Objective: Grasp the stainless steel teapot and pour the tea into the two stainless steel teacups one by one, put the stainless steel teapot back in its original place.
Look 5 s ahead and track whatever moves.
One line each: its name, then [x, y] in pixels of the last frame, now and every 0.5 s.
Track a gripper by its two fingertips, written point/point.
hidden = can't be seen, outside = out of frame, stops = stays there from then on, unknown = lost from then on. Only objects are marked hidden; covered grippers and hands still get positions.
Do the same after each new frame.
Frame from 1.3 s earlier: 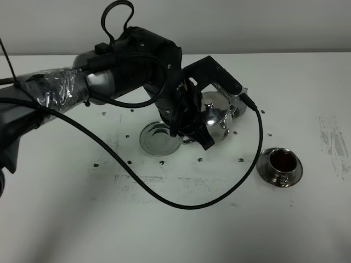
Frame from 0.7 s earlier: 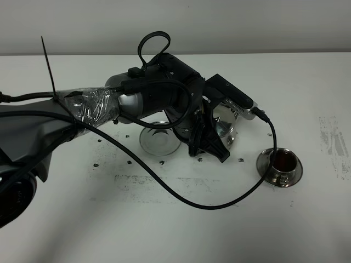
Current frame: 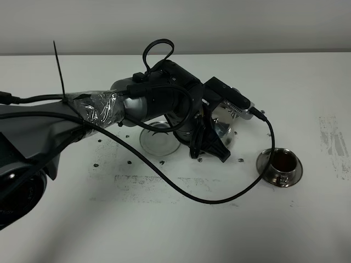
stainless steel teapot: [218, 127] [214, 122] [174, 113] [157, 114] [156, 120] [159, 126] stops
black robot gripper: [206, 153]/[210, 146] [202, 147]/[206, 141] [160, 136]/[164, 130] [143, 137]/[146, 131] [140, 143]/[144, 136] [144, 148]/[148, 141] [145, 148]/[149, 142] [145, 150]/[150, 142] [139, 143]/[153, 127] [111, 112]/[127, 91] [77, 100]/[95, 73]

